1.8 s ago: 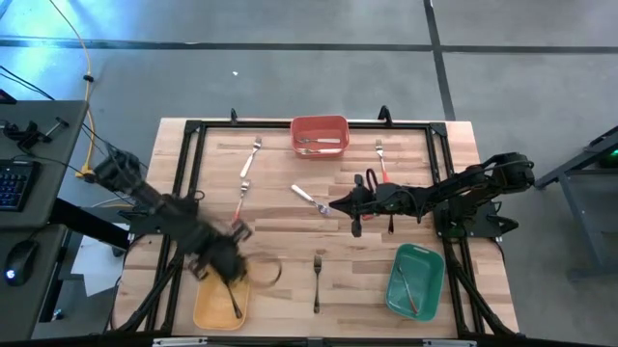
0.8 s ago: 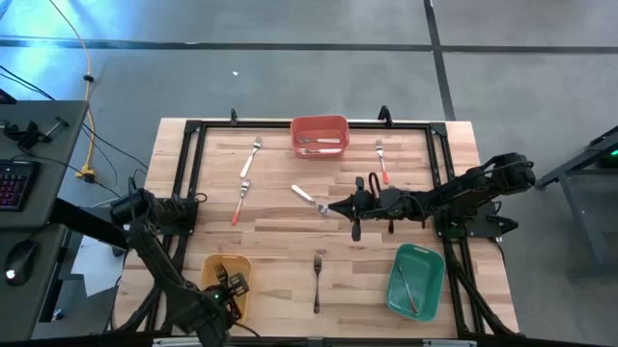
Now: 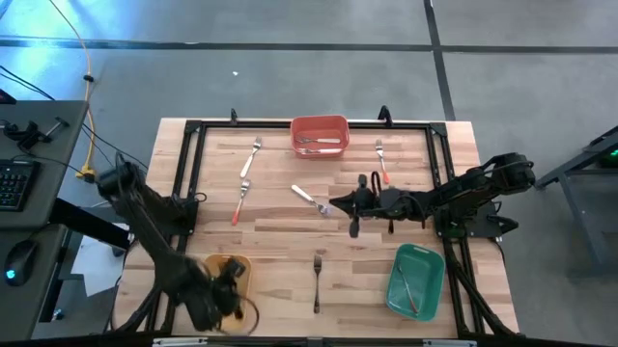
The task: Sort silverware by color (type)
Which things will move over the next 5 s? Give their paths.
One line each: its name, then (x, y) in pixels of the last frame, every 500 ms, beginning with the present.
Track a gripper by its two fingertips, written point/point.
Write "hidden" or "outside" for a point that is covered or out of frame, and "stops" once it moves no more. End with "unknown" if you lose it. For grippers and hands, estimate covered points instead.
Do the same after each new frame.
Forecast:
red-handled fork: hidden hidden (384, 209) (384, 209) (384, 209) (367, 196) (384, 240) (407, 288) (412, 293) (417, 298) (419, 292)
robot's left gripper: (239, 293)/(238, 295) (263, 247)/(263, 247) (269, 213)/(269, 213) (269, 190)/(269, 190) (266, 162)/(266, 162) stops
robot's right gripper: (329, 202)/(329, 202) (330, 200)/(330, 200) (371, 219)/(372, 213) (379, 211)/(380, 204) (383, 216)/(383, 211) (365, 211)/(365, 211) (377, 251)/(377, 251) (402, 282)/(402, 282) (404, 289)/(404, 289) (417, 288)/(417, 288) (414, 276)/(419, 275)

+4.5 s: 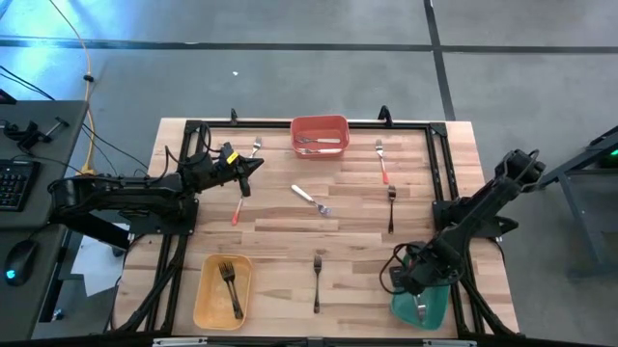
robot's left gripper: (264, 160)/(264, 160) (264, 160)/(264, 160) (267, 173)/(267, 173) stops
robot's right gripper: (417, 287)/(417, 287) (414, 275)/(420, 273) (373, 227)/(373, 226) (323, 197)/(326, 193) (313, 192)/(317, 186) (314, 202)/(317, 196) (315, 202)/(318, 197) (311, 187)/(311, 187) (316, 189)/(317, 188) (315, 196)/(318, 190) (316, 190)/(316, 190)

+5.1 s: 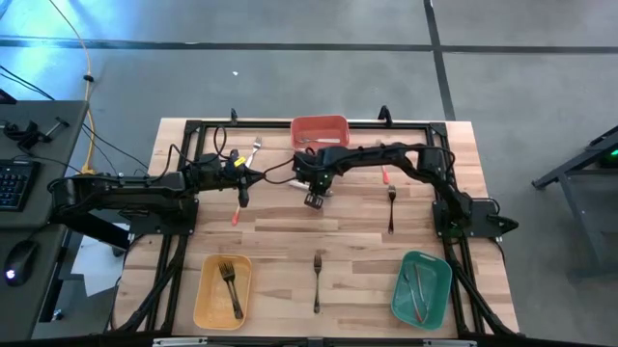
white-handled fork: (310, 188) (306, 167) (310, 138) (315, 143) (319, 147) stops
robot's right gripper: (316, 190)/(316, 189) (313, 171)/(313, 171) (323, 137)/(323, 137) (326, 138)/(327, 136) (316, 131)/(316, 131) (331, 146)/(331, 146) (378, 159)/(378, 159) (385, 162)/(389, 161) (379, 160)/(385, 159) (380, 158)/(380, 158) (393, 182)/(393, 182)

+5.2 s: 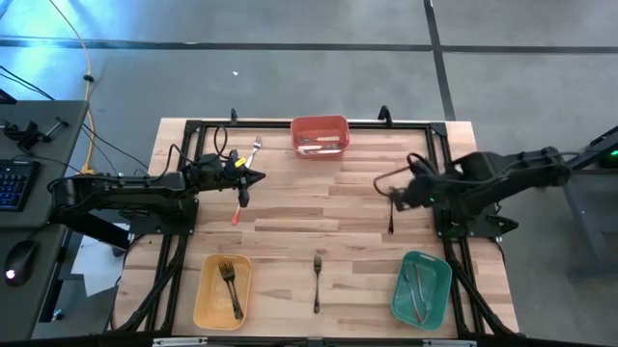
red-handled fork: hidden hidden hidden (422, 284) (420, 282) (417, 284) (416, 288) (418, 291) (417, 296) stops
robot's right gripper: (402, 198)/(402, 198) (424, 260)/(424, 260) (419, 285)/(419, 285) (422, 282)/(422, 282) (413, 280)/(418, 278) (406, 292)/(410, 286) (402, 294)/(405, 285) (408, 295)/(408, 295) (402, 299)/(405, 295) (400, 295)/(401, 294) (406, 300)/(406, 300)

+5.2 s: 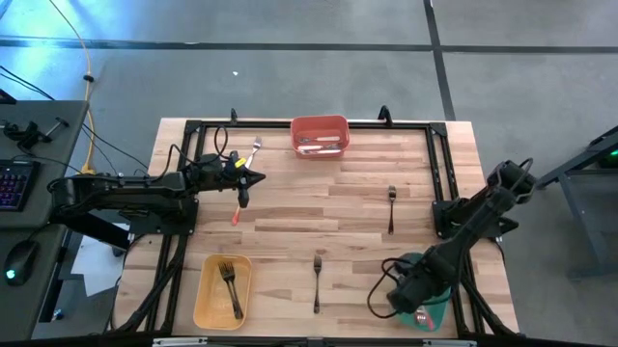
black fork: (317, 283) (317, 283) (317, 283) (317, 283) (317, 283) (317, 283) (317, 283) (317, 283) (318, 281) (308, 270) (277, 259)
robot's left gripper: (266, 176)/(266, 176) (266, 176)/(266, 176) (270, 188)/(270, 188) (286, 232)/(286, 232) (287, 260)/(287, 260) (291, 271)/(291, 271) (300, 273)/(300, 273) (318, 278)/(313, 282) (323, 271)/(316, 275) (302, 263)/(301, 264) (276, 251)/(276, 251)
robot's right gripper: (415, 299)/(416, 299) (416, 293)/(418, 292) (398, 270)/(400, 268) (350, 228)/(350, 228) (310, 223)/(310, 223) (292, 215)/(292, 215) (332, 204)/(332, 204) (344, 200)/(344, 200) stops

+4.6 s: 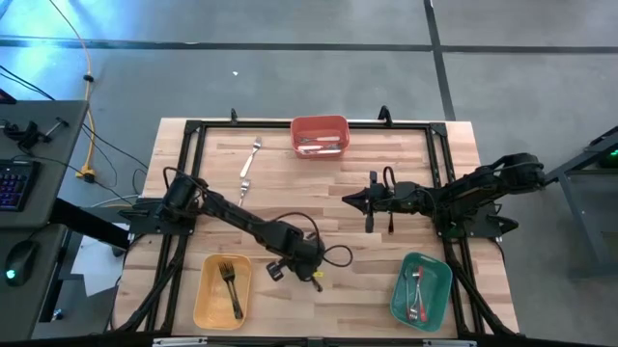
black fork: (305, 268) (270, 256) (245, 279) (224, 296) (227, 292) stops
red-handled fork: (240, 202) (240, 202) (240, 202) (240, 202) (240, 202) (240, 202) (240, 202) (252, 201) (267, 200) (279, 198) (283, 196)
robot's left gripper: (298, 261)/(298, 261) (268, 250)/(267, 250) (234, 270)/(234, 270) (220, 283)/(220, 283) (225, 279)/(221, 282) (240, 240)/(240, 240) (241, 204)/(244, 209) (240, 188)/(246, 195) (246, 191)/(248, 194) (285, 199)/(285, 199) (288, 198)/(288, 199)
robot's right gripper: (341, 200)/(341, 200) (341, 200)/(341, 200) (341, 200)/(341, 200) (341, 200)/(341, 200) (341, 200)/(341, 200) (341, 200)/(341, 200) (345, 190)/(345, 190) (345, 190)/(345, 190) (345, 190)/(345, 190) (341, 196)/(341, 196) (292, 207)/(294, 198)

